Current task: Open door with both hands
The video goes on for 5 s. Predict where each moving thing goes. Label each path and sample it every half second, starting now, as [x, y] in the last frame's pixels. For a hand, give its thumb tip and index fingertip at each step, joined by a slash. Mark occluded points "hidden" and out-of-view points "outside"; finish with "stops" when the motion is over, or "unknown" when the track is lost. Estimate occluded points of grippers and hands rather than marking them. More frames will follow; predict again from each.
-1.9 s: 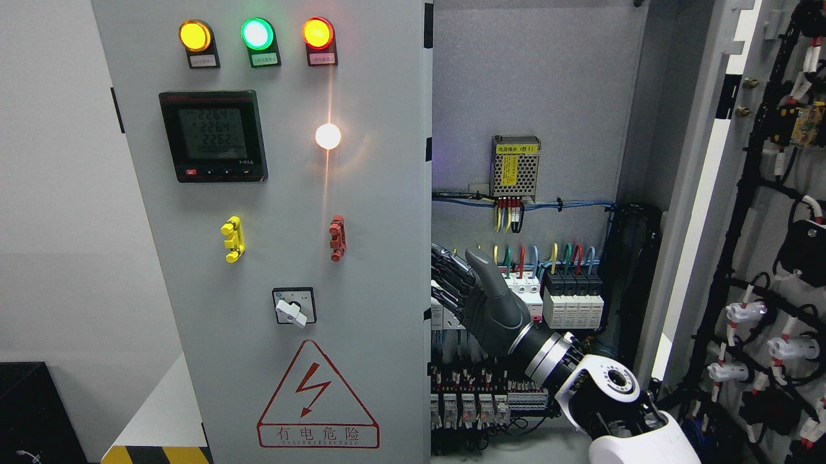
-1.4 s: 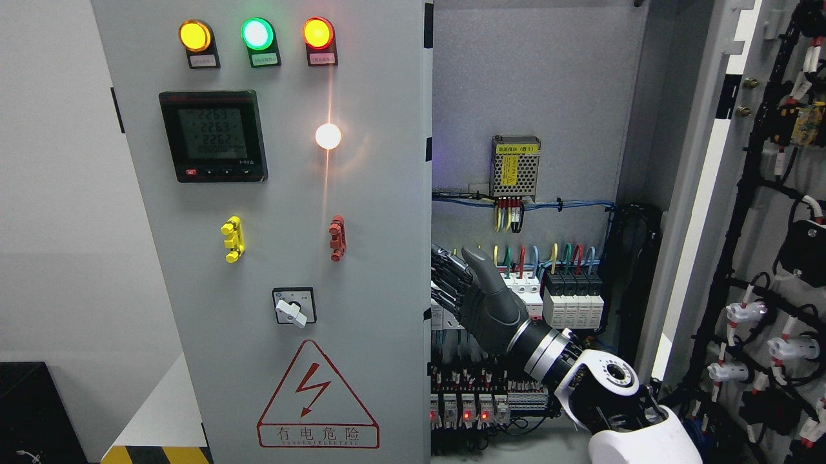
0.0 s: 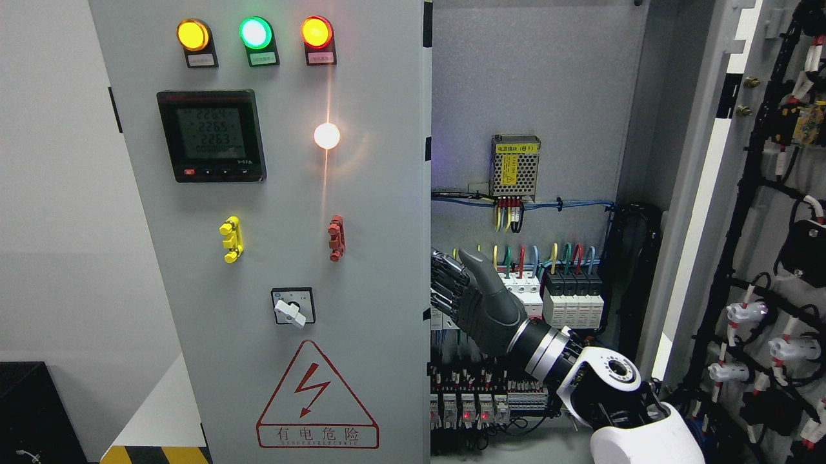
grey cabinet door with meter, indicator lamps and warning sign: [277, 226] [277, 226] [276, 226] [276, 226] [274, 227] [243, 230] [181, 232] [124, 232] [111, 232] stops
right robot hand: [460, 251]/[416, 245] [461, 251]/[416, 246] [461, 251]/[416, 246] [459, 250]/[413, 245] [442, 260]/[398, 256] [436, 265]/[385, 263] [447, 265]/[387, 263] [449, 284]/[387, 282] [439, 315]/[377, 311] [420, 353]/[356, 348] [392, 395]/[325, 393]

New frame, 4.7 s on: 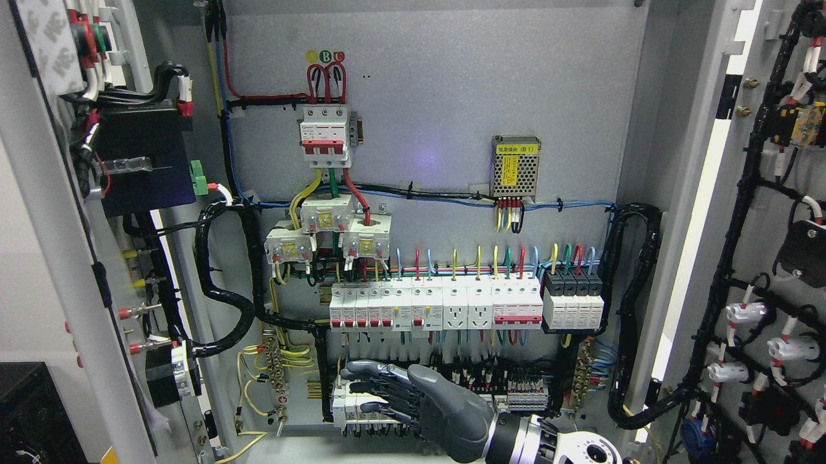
grey cabinet door with meter, indicator lamps and warning sign: [111, 232] [111, 232] [111, 232] [111, 232] [111, 232] [111, 232] [99, 232] [84, 232] [78, 232] stops
right robot hand: [410, 369]/[346, 365] [379, 415]/[310, 413] [355, 451]/[283, 454] outside outside outside outside outside outside outside outside

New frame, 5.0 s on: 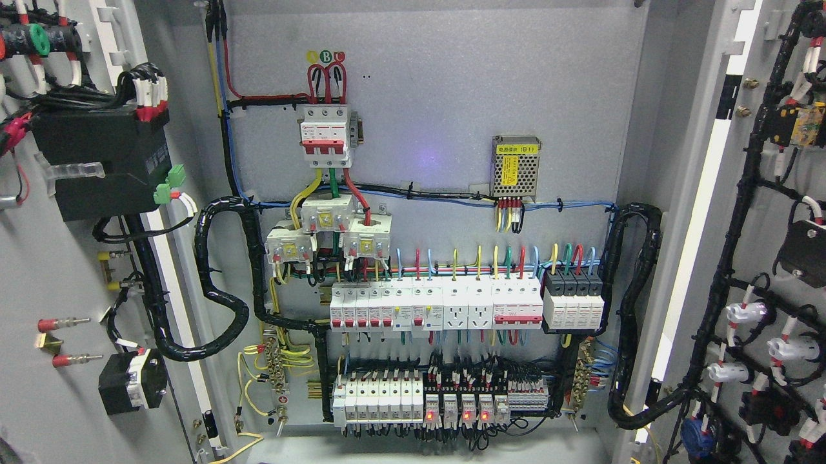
left robot hand: outside outside outside outside outside outside outside outside [287, 463]/[297, 456] [256, 449]/[270, 437] [225, 438]/[241, 424]
right robot hand: outside [325, 451]/[249, 449] [371, 445]/[318, 444] [417, 438]/[386, 439] [467, 434]/[454, 436] [524, 446]/[509, 442] [551, 458]/[533, 450] outside [652, 454]/[636, 443] [691, 451]/[674, 440] [707, 436]/[684, 424]

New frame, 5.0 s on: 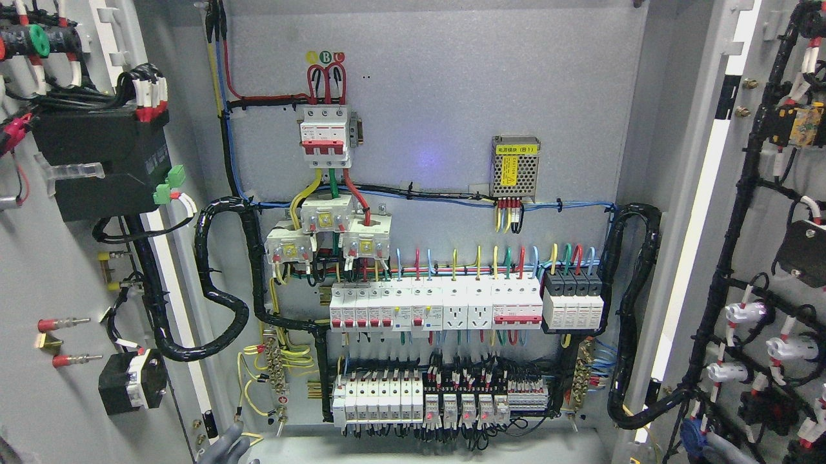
grey cabinet door with meter, indicator lamps and warning sign: [75, 232] [75, 232] [72, 232] [69, 232] [67, 232] [64, 232] [62, 232] stops
left robot hand: [225, 438]/[240, 424] [191, 445]/[208, 432] [155, 446]/[173, 432] [117, 438]/[136, 425] [74, 430]/[96, 418] [38, 429]/[60, 418] [5, 435]/[24, 423] [0, 445]/[4, 428] [0, 449]/[3, 432] [0, 451]/[3, 434] outside
right robot hand: [707, 436]/[684, 424] [754, 436]/[741, 424] [778, 423]/[769, 442] [801, 426]/[792, 443] [816, 436]/[810, 452] outside outside outside outside outside outside

